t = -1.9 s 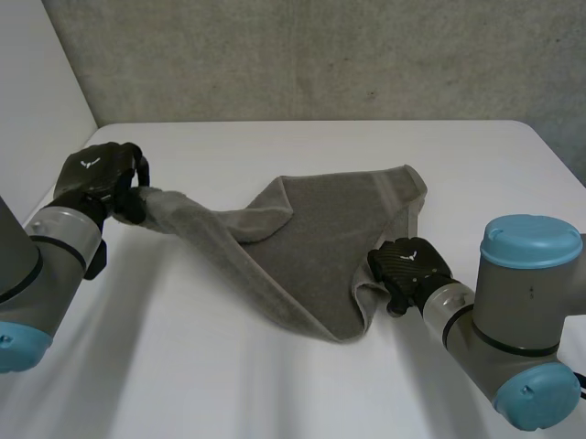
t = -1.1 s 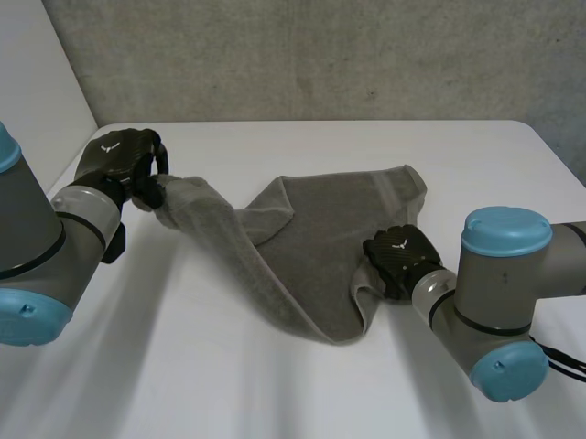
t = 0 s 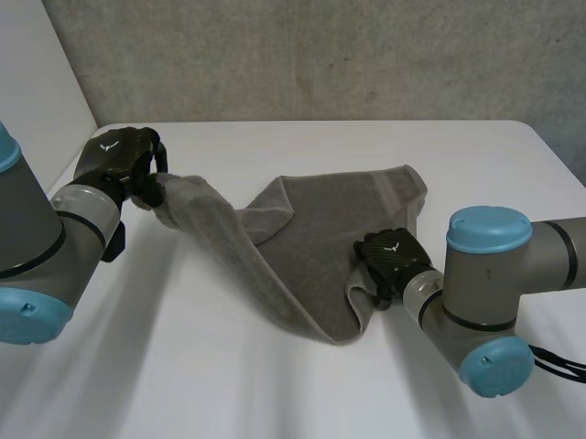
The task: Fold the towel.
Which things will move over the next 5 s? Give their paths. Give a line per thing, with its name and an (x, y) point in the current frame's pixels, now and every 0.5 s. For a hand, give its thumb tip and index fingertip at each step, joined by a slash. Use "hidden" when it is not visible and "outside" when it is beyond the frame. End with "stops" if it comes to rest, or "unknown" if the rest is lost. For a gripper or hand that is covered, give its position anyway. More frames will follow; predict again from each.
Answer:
gray towel: (306, 241) (286, 230) (304, 194) (306, 213) (309, 232) (309, 240) (305, 233) (306, 221) (307, 232) (317, 169) (320, 147)
left robot hand: (157, 199)/(162, 175) (151, 190)/(157, 165) (116, 134)/(125, 99) (127, 164)/(134, 133) (137, 194)/(143, 168) (142, 209)/(146, 186) (137, 203)/(142, 178) (112, 187)/(118, 157) (122, 174)/(129, 143) (132, 87)/(140, 71) (131, 90)/(140, 79)
right robot hand: (382, 304)/(362, 256) (398, 240)/(381, 201) (487, 187)/(449, 145) (464, 229)/(427, 193) (441, 271)/(405, 242) (438, 288)/(406, 260) (467, 266)/(441, 232) (521, 217)/(494, 178) (508, 213)/(480, 178) (498, 137)/(477, 102) (497, 129)/(476, 93)

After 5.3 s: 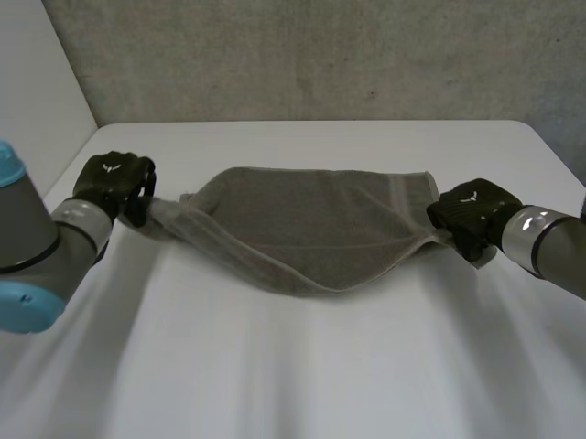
gray towel: (309, 225) (311, 231) (310, 220) (308, 221) (307, 227) (307, 227) (313, 228) (324, 231) (337, 237) (342, 242) (337, 242)
left robot hand: (139, 220)/(148, 197) (110, 225)/(123, 198) (127, 206)/(133, 177) (146, 195)/(148, 151) (149, 200)/(158, 139) (151, 224)/(171, 171) (157, 240)/(179, 193) (166, 255)/(189, 209) (175, 270)/(202, 218) (179, 255)/(212, 188) (204, 247)/(229, 205)
right robot hand: (470, 254)/(438, 223) (495, 246)/(459, 214) (479, 209)/(451, 178) (474, 189)/(451, 147) (478, 204)/(454, 148) (465, 248)/(441, 200) (475, 253)/(454, 217) (500, 242)/(480, 213) (522, 236)/(501, 205) (537, 234)/(511, 203) (533, 243)/(505, 211)

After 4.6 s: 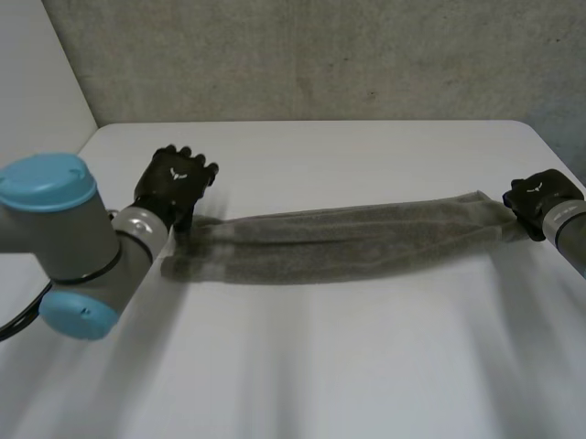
gray towel: (341, 242) (336, 242) (328, 241) (330, 241) (332, 242) (334, 245) (350, 252) (353, 247) (340, 251) (323, 259) (324, 258)
left robot hand: (181, 234)/(213, 170) (210, 250)/(233, 214) (209, 213)/(224, 186) (195, 240)/(215, 209) (182, 267)/(206, 232) (173, 294)/(202, 255) (164, 299)/(198, 239) (156, 238)/(179, 164) (189, 227)/(212, 152) (231, 232)/(257, 159) (245, 257)/(271, 200)
right robot hand: (536, 236)/(509, 204) (532, 244)/(504, 212) (531, 248)/(503, 215) (531, 248)/(503, 215) (532, 247)/(503, 215) (535, 250)/(507, 218) (570, 246)/(542, 211) (402, 201)/(372, 163) (372, 200)/(341, 144) (389, 213)/(359, 134) (405, 259)/(375, 185)

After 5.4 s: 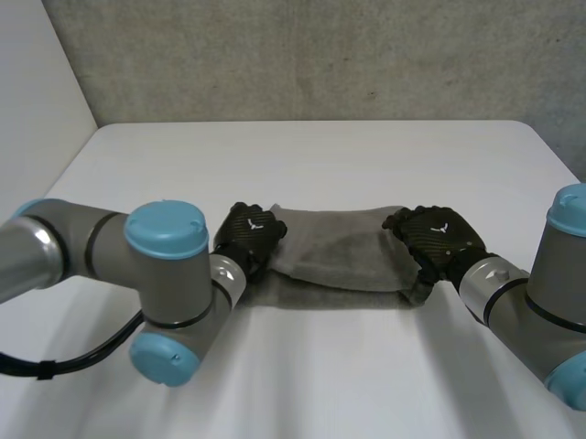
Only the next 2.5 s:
gray towel: (324, 258) (320, 259) (322, 257) (322, 261) (320, 270) (322, 273)
left robot hand: (256, 277)/(281, 232) (235, 306)/(263, 257) (229, 292)/(259, 230) (212, 237)/(230, 158) (214, 209)/(223, 125) (269, 274)/(281, 205)
right robot hand: (418, 296)/(388, 225) (418, 305)/(391, 246) (428, 287)/(406, 242) (325, 287)/(299, 243) (331, 266)/(295, 198) (364, 294)/(337, 228)

